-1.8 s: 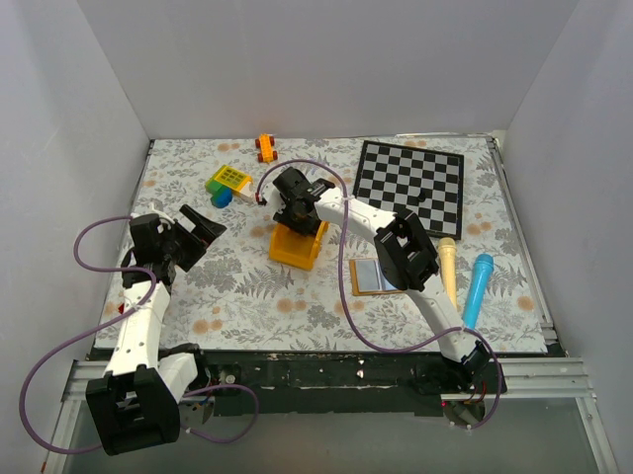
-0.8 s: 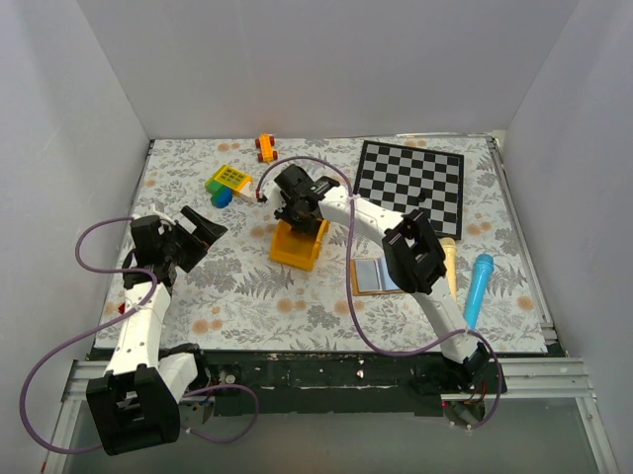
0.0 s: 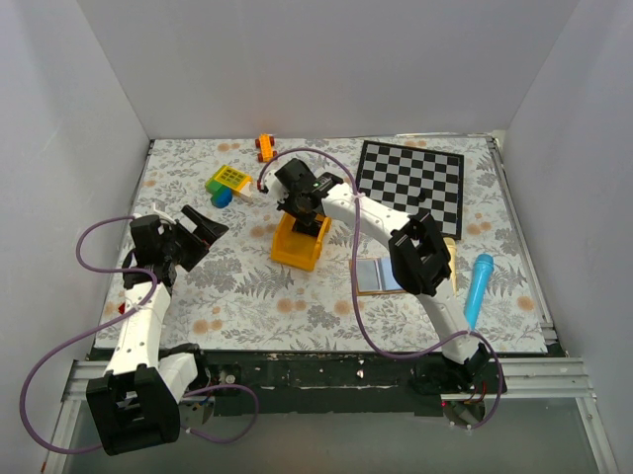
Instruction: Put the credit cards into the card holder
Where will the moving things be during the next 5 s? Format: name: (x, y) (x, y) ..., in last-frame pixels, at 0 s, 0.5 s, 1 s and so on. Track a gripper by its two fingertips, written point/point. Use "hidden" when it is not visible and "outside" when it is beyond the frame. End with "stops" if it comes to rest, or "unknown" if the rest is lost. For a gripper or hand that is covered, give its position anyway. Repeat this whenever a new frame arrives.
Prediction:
black credit card: (308, 224) (308, 224) (308, 224) (310, 213) (313, 202) (333, 212) (373, 231) (417, 245) (431, 250) (397, 252) (388, 263)
robot's left gripper: (207, 249)/(226, 227) (207, 249)/(226, 227) (207, 248)/(226, 226) (207, 248)/(226, 226) (207, 248)/(226, 227) (231, 228)/(256, 214) (275, 224)/(303, 218) (328, 225)/(357, 226) (367, 252)/(381, 259) (370, 267)/(371, 268) (367, 275)/(368, 276)
robot's right gripper: (306, 216)/(306, 216) (306, 218)/(307, 217) (309, 218)/(311, 215) (308, 216)/(308, 216) (309, 197)/(309, 197) (334, 210)/(334, 210) (379, 228)/(379, 228) (425, 244)/(425, 244) (435, 247)/(435, 247) (399, 249)/(399, 249) (388, 257)/(388, 257)

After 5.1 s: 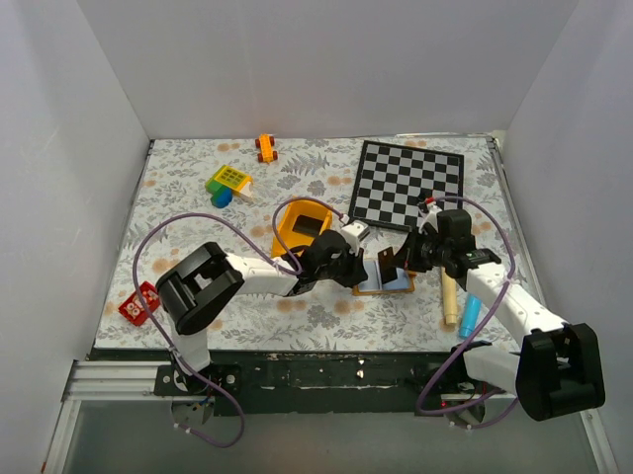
robot's left gripper: (367, 276)/(368, 277) (365, 281)/(366, 282) (362, 282)/(363, 282) (362, 281)/(363, 282) (361, 281)/(362, 281) (361, 281)/(362, 281) (361, 280)/(362, 281) (361, 280)/(362, 281) (359, 280)/(359, 280) (346, 277)/(347, 277) (344, 276)/(345, 276)

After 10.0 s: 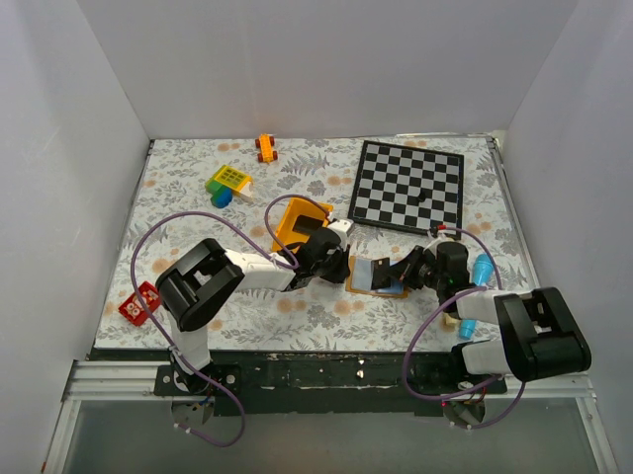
black credit card: (381, 274) (379, 272) (374, 272) (369, 272) (374, 277) (374, 277) (373, 277) (370, 277) stops
robot's right gripper: (386, 269)/(386, 269) (383, 268)/(383, 268) (378, 268)/(378, 268) (373, 267)/(373, 267) (382, 269)/(392, 272) (393, 278)/(393, 278) (388, 274)/(388, 274) (382, 273)/(382, 273) stops

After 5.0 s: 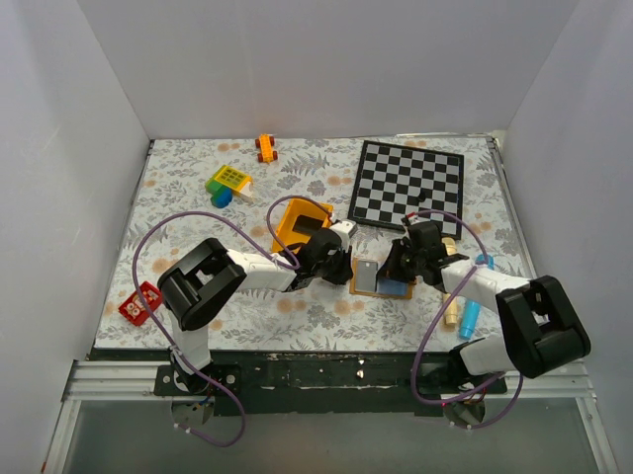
robot's left gripper: (351, 274)/(353, 275) (351, 274)/(353, 275) (351, 274)/(353, 275) (349, 273)/(350, 274) (348, 249)/(355, 252) (355, 244)/(361, 247) (371, 267)/(372, 268) (371, 273)/(372, 273) (370, 275)/(371, 276) (369, 275)/(370, 276) (361, 274)/(362, 274)
robot's right gripper: (378, 273)/(378, 273) (390, 276)/(390, 276) (400, 280)/(400, 280) (399, 256)/(399, 256) (402, 256)/(403, 256) (403, 260)/(403, 260) (400, 276)/(400, 276) (398, 279)/(398, 279) (387, 278)/(387, 278) (377, 275)/(377, 275) (376, 273)/(376, 273)

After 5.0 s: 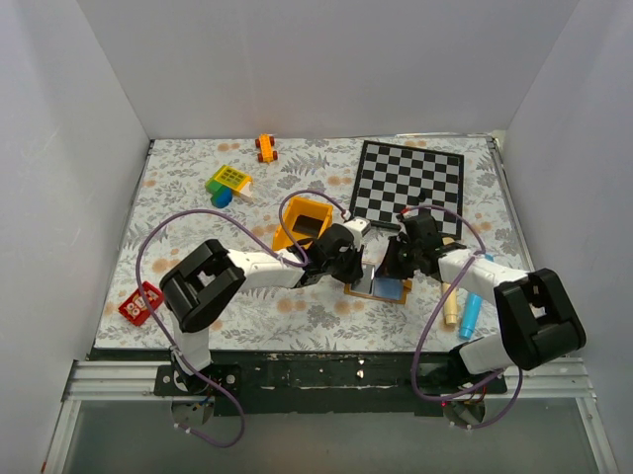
robot's left gripper: (361, 274)/(362, 274) (360, 278)/(361, 278) (360, 278)/(361, 278) (360, 278)/(361, 278) (360, 278)/(361, 278) (350, 267)/(350, 268) (342, 274)/(343, 274) stops
robot's right gripper: (376, 273)/(376, 273) (394, 274)/(394, 274) (394, 282)/(394, 282) (381, 280)/(381, 280) (373, 274)/(373, 274) (380, 273)/(380, 273) (385, 280)/(385, 280) (381, 279)/(381, 279) (371, 275)/(371, 275) (364, 272)/(364, 272) (355, 270)/(355, 270)

